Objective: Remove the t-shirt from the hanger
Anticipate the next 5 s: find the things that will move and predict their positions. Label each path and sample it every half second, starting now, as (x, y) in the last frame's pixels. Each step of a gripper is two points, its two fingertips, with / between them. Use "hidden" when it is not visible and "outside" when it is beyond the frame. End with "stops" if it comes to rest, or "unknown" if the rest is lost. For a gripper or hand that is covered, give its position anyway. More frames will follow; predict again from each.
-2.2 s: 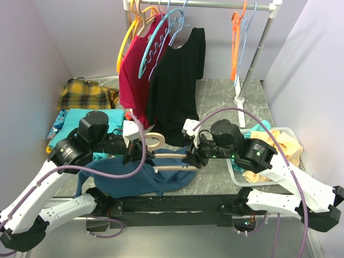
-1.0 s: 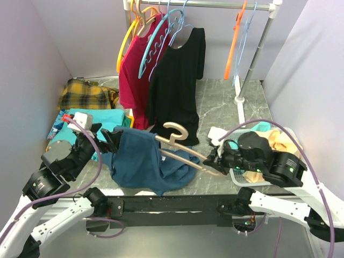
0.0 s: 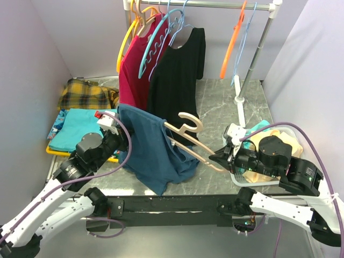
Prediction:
dark blue t-shirt: (154, 150) (147, 146) (137, 144) (127, 144) (135, 151) (140, 157) stops
beige plastic hanger: (178, 139) (176, 139) (187, 130) (205, 116) (212, 90) (211, 70) (213, 50) (215, 34) (217, 32) (214, 35) (214, 38)
orange plastic hanger: (233, 41) (232, 41) (232, 41) (232, 40) (232, 40) (232, 40) (235, 39) (237, 39) stops
robot's left gripper: (133, 130)/(133, 130) (117, 125)/(117, 125) (84, 113)/(84, 113) (98, 112)/(98, 112) (133, 130)/(133, 130) (134, 137)/(134, 137) (135, 142)/(135, 142) stops
robot's right gripper: (208, 154)/(208, 153) (208, 153)/(208, 152) (210, 162)/(210, 161) (227, 143)/(228, 143) (227, 116)/(228, 116) (210, 100)/(211, 100) (210, 74)/(210, 74) (209, 55)/(210, 55) (213, 50)/(214, 50) (208, 62)/(209, 62) (209, 64)/(210, 64)

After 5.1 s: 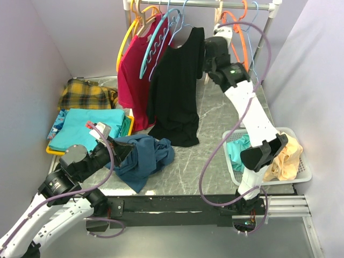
beige plastic hanger: (214, 39) (211, 46) (208, 52) (214, 47) (218, 41) (220, 37) (219, 36) (219, 37) (220, 38) (219, 41) (215, 46)
robot's left gripper: (134, 144)/(134, 144) (133, 146)/(133, 146) (133, 146)/(133, 146) (132, 146)/(132, 146) (133, 146)/(133, 146) (133, 146)/(133, 146) (133, 146)/(133, 146) (133, 146)/(133, 146) (133, 146)/(133, 146) (134, 146)/(134, 146) (137, 140)/(148, 146)
robot's right gripper: (211, 62)/(212, 62) (209, 69)/(210, 69) (211, 74)/(212, 74) (217, 71)/(217, 71) (221, 66)/(221, 66) (219, 62)/(219, 62) (215, 63)/(216, 63) (218, 63)/(219, 63) (222, 66)/(223, 66) (222, 62)/(222, 62) (218, 68)/(218, 69)

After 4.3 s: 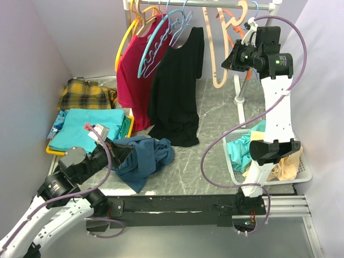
beige plastic hanger: (221, 39) (217, 44) (213, 49) (211, 74) (210, 99) (186, 122) (164, 141) (154, 146) (146, 147) (139, 140) (132, 144)
robot's left gripper: (134, 146)/(134, 146) (136, 145)/(136, 145) (135, 133)/(150, 139) (140, 117)/(155, 126) (152, 113)/(163, 132) (147, 110)/(152, 139) (160, 125)/(161, 150) (160, 127)/(163, 145) (159, 134)/(160, 136) (153, 128)/(153, 130) (149, 136)/(149, 138)
robot's right gripper: (223, 64)/(223, 64) (220, 63)/(221, 64) (217, 73)/(217, 73) (217, 98)/(218, 98) (222, 133)/(223, 133) (209, 150)/(210, 149) (190, 163)/(190, 162) (179, 165)/(179, 164) (180, 163)/(183, 157) (190, 161)/(196, 151) (195, 149)/(206, 134)

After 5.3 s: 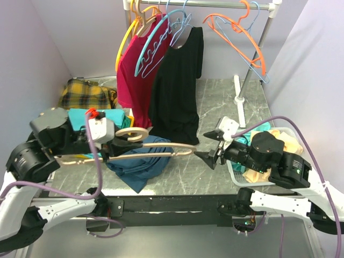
beige plastic hanger: (126, 150) (128, 150) (153, 126) (177, 103) (215, 79) (228, 74) (216, 65) (216, 51) (216, 44) (213, 41) (211, 42)
robot's left gripper: (144, 142)/(144, 144) (142, 148)/(142, 150) (139, 129)/(142, 154) (114, 110)/(129, 137) (113, 107)/(130, 132) (116, 108)/(132, 132) (124, 114)/(138, 138) (131, 125)/(143, 146) (131, 128)/(143, 148) stops
robot's right gripper: (191, 151)/(201, 134) (184, 155)/(187, 144) (188, 157)/(189, 157) (205, 146)/(206, 145) (243, 123)/(244, 123) (237, 123)/(238, 123) (222, 102)/(223, 102) (229, 81)/(230, 81) (228, 73)/(229, 73) (225, 69)/(225, 69) (221, 71)/(224, 71)

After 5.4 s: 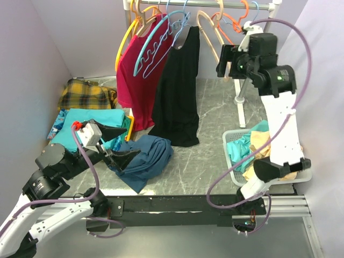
dark blue t-shirt: (141, 161) (141, 161) (140, 161) (140, 162) (142, 163) (144, 164) (184, 154) (212, 149) (237, 144) (251, 143) (247, 149)
robot's left gripper: (127, 129)/(141, 147) (118, 125)/(135, 138) (112, 130)/(132, 135) (98, 132)/(119, 134) (90, 132)/(111, 134) (86, 135)/(107, 137) (86, 135)/(107, 137) (91, 132)/(112, 135) (91, 132)/(112, 135) (92, 131)/(113, 134) (96, 131)/(116, 135)
robot's right gripper: (217, 68)/(239, 68) (205, 106)/(229, 101) (167, 151)/(186, 141) (134, 161)/(151, 149) (136, 171)/(151, 160) (142, 167)/(143, 166) (183, 156)/(186, 155) (230, 132)/(234, 133) (255, 131)/(260, 132) (248, 141)/(252, 143) (246, 148)/(249, 151)

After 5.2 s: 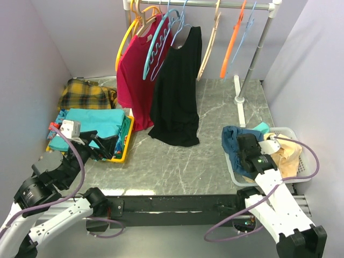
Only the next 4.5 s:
robot's left gripper: (98, 130)/(118, 134) (109, 121)/(129, 125) (143, 77)/(164, 83) (161, 51)/(179, 52) (165, 53)/(180, 54) (168, 58)/(174, 59) (166, 52)/(174, 53) (170, 42)/(178, 43) (168, 25)/(168, 25) (176, 44)/(184, 46)
robot's right gripper: (243, 151)/(245, 154) (249, 139)/(256, 152) (244, 127)/(254, 136) (209, 131)/(220, 130) (209, 131)/(220, 130) (209, 132)/(221, 131) (209, 133)/(220, 132) stops

